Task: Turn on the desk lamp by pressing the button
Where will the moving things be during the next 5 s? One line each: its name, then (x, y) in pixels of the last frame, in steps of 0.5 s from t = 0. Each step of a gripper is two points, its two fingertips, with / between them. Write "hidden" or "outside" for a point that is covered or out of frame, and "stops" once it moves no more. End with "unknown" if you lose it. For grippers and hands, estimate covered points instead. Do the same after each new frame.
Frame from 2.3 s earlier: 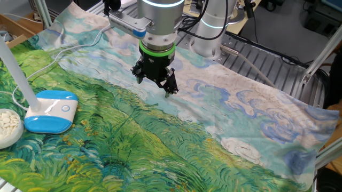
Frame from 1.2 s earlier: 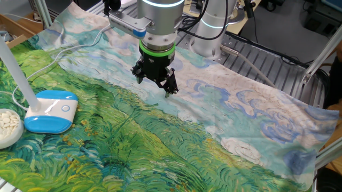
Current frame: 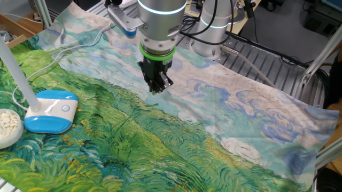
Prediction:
gripper: (154, 92)/(153, 91) (154, 90)/(154, 90) (150, 92)/(150, 92) (140, 94)/(140, 94) (112, 92)/(112, 92) (102, 90)/(102, 90) (100, 90)/(100, 90) (104, 91)/(104, 91) stops

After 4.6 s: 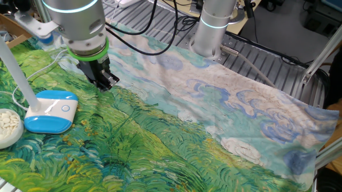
gripper: (103, 92)/(103, 92) (104, 91)/(104, 91) (96, 97)/(96, 97) (81, 106)/(81, 106) (71, 108)/(71, 108) (71, 108)/(71, 108) (70, 108)/(70, 108) (70, 107)/(70, 107) (70, 110)/(70, 110) stops

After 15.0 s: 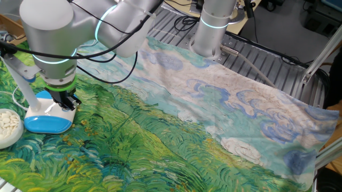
gripper: (66, 109)/(66, 109) (67, 109)/(67, 109) (66, 109)/(66, 109) (70, 106)/(70, 106) (64, 101)/(64, 101) (66, 98)/(66, 98) (65, 100)/(64, 98) (66, 102)/(66, 102) (68, 104)/(68, 104) stops

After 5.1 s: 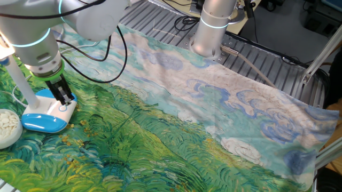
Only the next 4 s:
gripper: (68, 104)/(68, 104) (69, 104)/(69, 104) (69, 103)/(69, 103) (69, 104)/(69, 104) (71, 103)/(71, 103) (83, 105)/(83, 105) (93, 111)/(93, 111) (102, 116)/(102, 116) (103, 116)/(103, 116)

